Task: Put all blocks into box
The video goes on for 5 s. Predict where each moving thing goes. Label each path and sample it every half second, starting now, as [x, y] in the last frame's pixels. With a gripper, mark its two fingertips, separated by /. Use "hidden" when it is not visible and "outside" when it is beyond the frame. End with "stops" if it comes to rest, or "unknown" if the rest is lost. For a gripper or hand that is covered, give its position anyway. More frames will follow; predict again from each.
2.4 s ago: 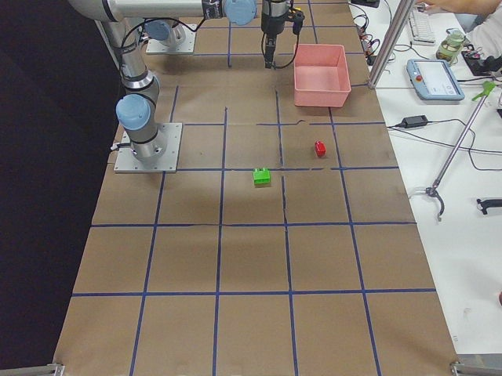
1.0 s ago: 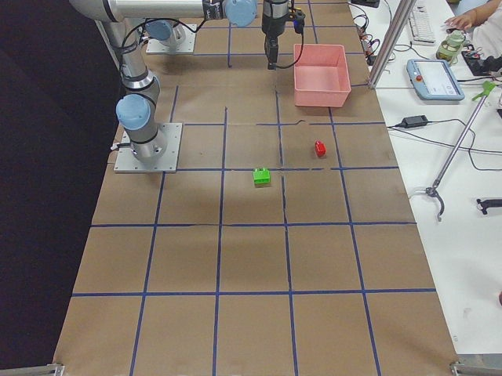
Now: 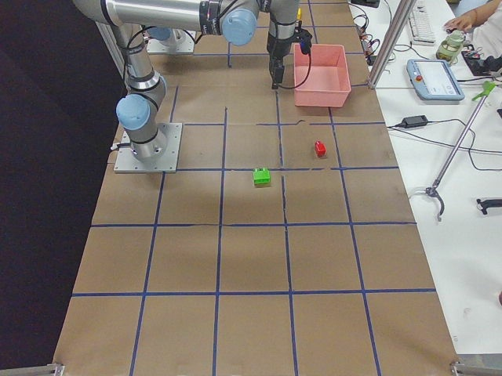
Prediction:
green block: [262, 176] [262, 176] [262, 176] [262, 176] [262, 176] [262, 176] [262, 176] [263, 177] [264, 177] [267, 154] [271, 130]
blue block: hidden hidden [248, 12] [248, 12] [248, 12] [248, 12] [248, 11] [254, 8] [260, 4] [278, 15] [296, 26]
robot's left gripper: outside outside outside outside outside [249, 2]/[251, 10] [246, 6]/[248, 13] [247, 10]/[248, 13] [258, 2]/[258, 5] outside [296, 8]/[295, 12]
robot's right gripper: [272, 72]/[274, 89] [272, 94]/[273, 113] [266, 127]/[268, 147] [260, 150]/[264, 170] [257, 160]/[262, 179] [257, 165]/[260, 184] [258, 168]/[260, 186] [259, 170]/[260, 185] [260, 171]/[262, 184] [265, 162]/[267, 175] [268, 133]/[269, 145]

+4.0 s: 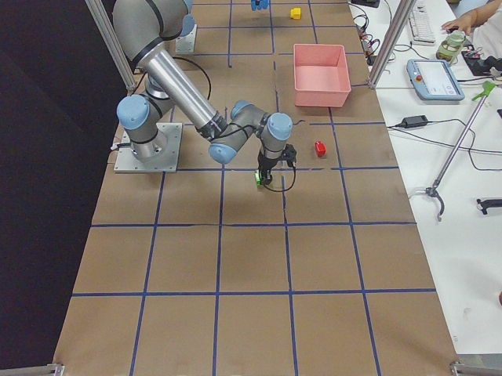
green block: [264, 177] [267, 154] [271, 130] [274, 111] [276, 105] [277, 98] [289, 84] [302, 66] [308, 79] [308, 88] hidden
blue block: [260, 4] [278, 15] [296, 26] [311, 39] [311, 58] [311, 77] [311, 81] [311, 81] [311, 81] [311, 81] hidden
robot's left gripper: [258, 2]/[258, 5] outside [296, 8]/[295, 12] [310, 38]/[309, 42] [315, 50]/[313, 55] [318, 23]/[316, 34] outside/[311, 5] outside outside outside/[292, 5] [300, 3]/[287, 7]
robot's right gripper: [260, 171]/[262, 184] [265, 162]/[267, 175] [268, 133]/[269, 145] [271, 104]/[271, 116] [272, 96]/[271, 107] [274, 94]/[273, 105] [289, 76]/[288, 86] [302, 58]/[302, 67] [308, 67]/[308, 76] [312, 64]/[311, 78] [321, 68]/[321, 84]

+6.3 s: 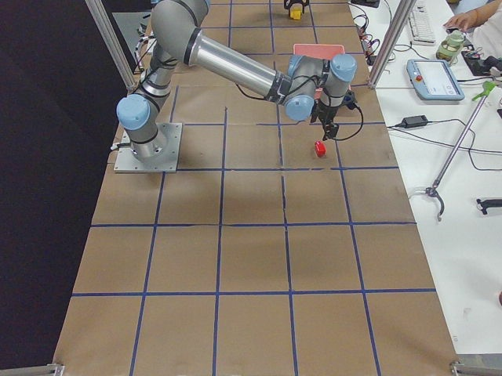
red block: [320, 148] [320, 148] [320, 148] [320, 148] [323, 147] [326, 146] [331, 137] [333, 116] [324, 92] [317, 71] [315, 65]
yellow block: [296, 13] [300, 13] [305, 13] [309, 13] [318, 33] [327, 56] [333, 69] hidden hidden [333, 69] [333, 69]
robot's left gripper: [303, 13]/[290, 15] [302, 15]/[293, 17] [305, 11]/[295, 12] [314, 14]/[304, 16] [318, 32]/[308, 34] [318, 54]/[318, 54] [323, 48]/[315, 50] [308, 28]/[299, 30] [290, 3]/[281, 8] outside outside
robot's right gripper: [314, 123]/[324, 139] [312, 130]/[332, 140] [313, 142]/[334, 146] [310, 148]/[330, 150] [310, 149]/[327, 150] [318, 148]/[326, 149] [328, 141]/[337, 141] [332, 116]/[340, 118] [323, 91]/[329, 96] [317, 68]/[320, 74] [316, 65]/[317, 70]

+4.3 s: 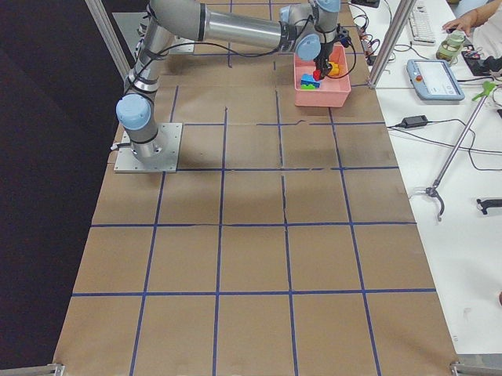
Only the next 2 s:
red block: [318, 74] [315, 65] [313, 67] [309, 75] [306, 81]
robot's right gripper: [319, 75]/[322, 80] [317, 63]/[318, 68] [314, 67]/[316, 74] [311, 58]/[312, 71] [307, 55]/[306, 70]

